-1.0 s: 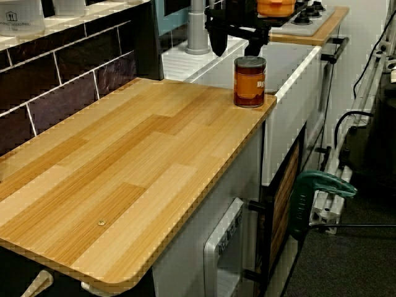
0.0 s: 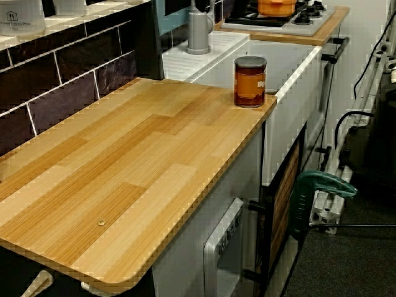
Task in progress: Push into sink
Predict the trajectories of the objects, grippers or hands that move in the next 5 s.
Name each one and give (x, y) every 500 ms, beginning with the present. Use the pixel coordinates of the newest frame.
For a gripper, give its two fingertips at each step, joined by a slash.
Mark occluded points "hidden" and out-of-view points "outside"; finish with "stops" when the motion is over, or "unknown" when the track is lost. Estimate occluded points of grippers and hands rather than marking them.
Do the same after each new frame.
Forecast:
can with orange label: (249, 82) (249, 82) (249, 82) (249, 82) (249, 82) (249, 82) (249, 82) (249, 81) (245, 79) (239, 76) (233, 72)
black robot gripper: outside outside outside (218, 32)/(239, 24) (233, 49)/(267, 58) (241, 62)/(279, 76) (245, 73)/(281, 85) (246, 82)/(280, 92) (237, 81)/(270, 89) (228, 79)/(259, 87) (222, 76)/(252, 84)

